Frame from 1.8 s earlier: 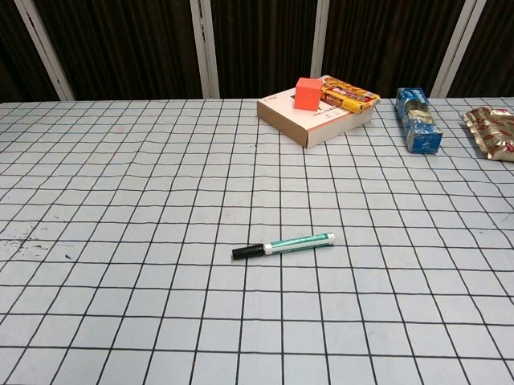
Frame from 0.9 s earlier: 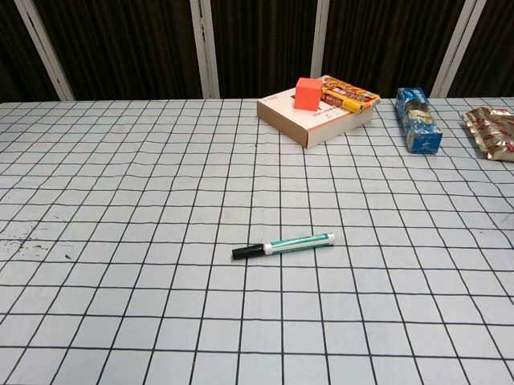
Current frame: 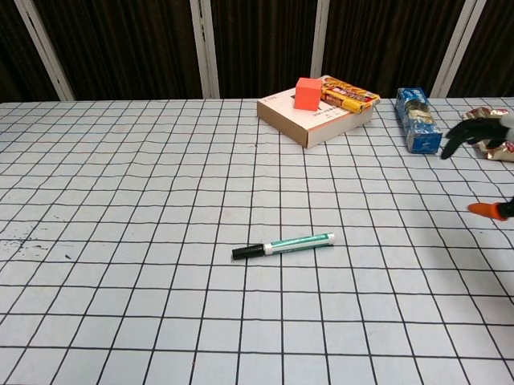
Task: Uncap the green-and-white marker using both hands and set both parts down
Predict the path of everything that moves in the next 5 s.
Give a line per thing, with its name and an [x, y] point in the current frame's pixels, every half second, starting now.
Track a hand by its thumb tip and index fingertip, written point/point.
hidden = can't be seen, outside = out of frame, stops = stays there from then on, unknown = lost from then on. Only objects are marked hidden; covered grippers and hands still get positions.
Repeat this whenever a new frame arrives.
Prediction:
green-and-white marker: [294, 245] [294, 245] [294, 245] [294, 245] [294, 245] [294, 246] [295, 243] [308, 226] [308, 188] [283, 151] [252, 126]
black marker cap: [248, 252] [248, 252] [248, 252] [248, 252] [248, 252] [248, 252] [249, 249] [259, 233] [254, 191] [222, 156] [186, 128]
left robot hand: outside outside outside outside outside outside outside outside outside [19, 148]/[51, 63] [62, 155]/[87, 95]
right robot hand: [471, 208]/[444, 156] [349, 241]/[328, 204] [319, 254]/[304, 224] [316, 253]/[306, 229] [312, 252]/[306, 234] [309, 252]/[305, 237] [311, 249]/[308, 234] [325, 232]/[320, 217] [325, 196]/[323, 179] [302, 158]/[300, 141] [271, 134]/[271, 116]

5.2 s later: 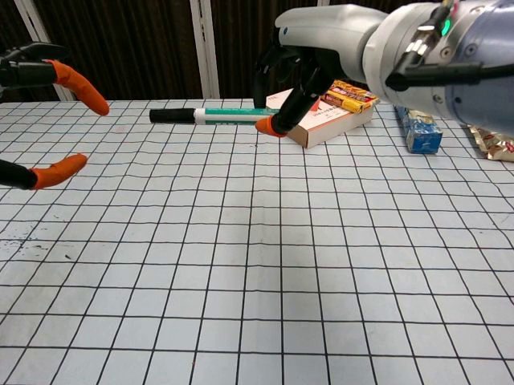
green-and-white marker: [239, 116] [222, 114] [232, 108] [225, 107] [218, 104] [214, 102] [215, 101] [217, 101] [223, 102] [242, 108] [274, 149]
black marker cap: [172, 116] [153, 119] [165, 107] [156, 107] [150, 105] [146, 104] [146, 105] [149, 106] [132, 103] [97, 95] [71, 136]
left robot hand: [84, 159]/[105, 111] [118, 118]/[128, 67] [124, 131]/[134, 88] [128, 126]/[135, 88] [136, 125]/[141, 94] [140, 122]/[144, 94] [141, 122]/[145, 95] [141, 120]/[142, 96] [124, 117]/[122, 94] [90, 110]/[87, 86] [64, 149]/[61, 127]
right robot hand: [259, 125]/[259, 107] [243, 121]/[244, 103] [251, 118]/[255, 99] [244, 115]/[248, 96] [239, 111]/[242, 94] [235, 109]/[239, 91] [236, 108]/[239, 90] [239, 108]/[243, 89] [246, 109]/[250, 91] [267, 115]/[271, 98] [298, 158]/[301, 141]

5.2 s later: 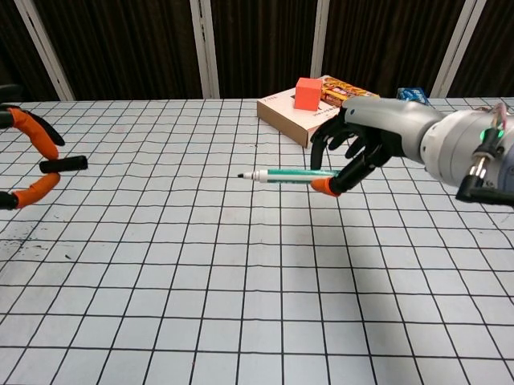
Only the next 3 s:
green-and-white marker: [291, 176] [288, 220] [285, 224] [295, 226] [316, 226] [326, 225] [328, 227]
black marker cap: [63, 164] [124, 206] [153, 230] stops
left robot hand: [55, 176]/[53, 156] [115, 214]/[116, 195] [137, 222]/[141, 183] [59, 171]/[59, 95] outside outside outside
right robot hand: [313, 184]/[316, 168] [310, 228]/[310, 212] [305, 232]/[307, 217] [314, 234]/[315, 218] [333, 233]/[334, 219] [363, 214]/[358, 188] [395, 185]/[381, 138]

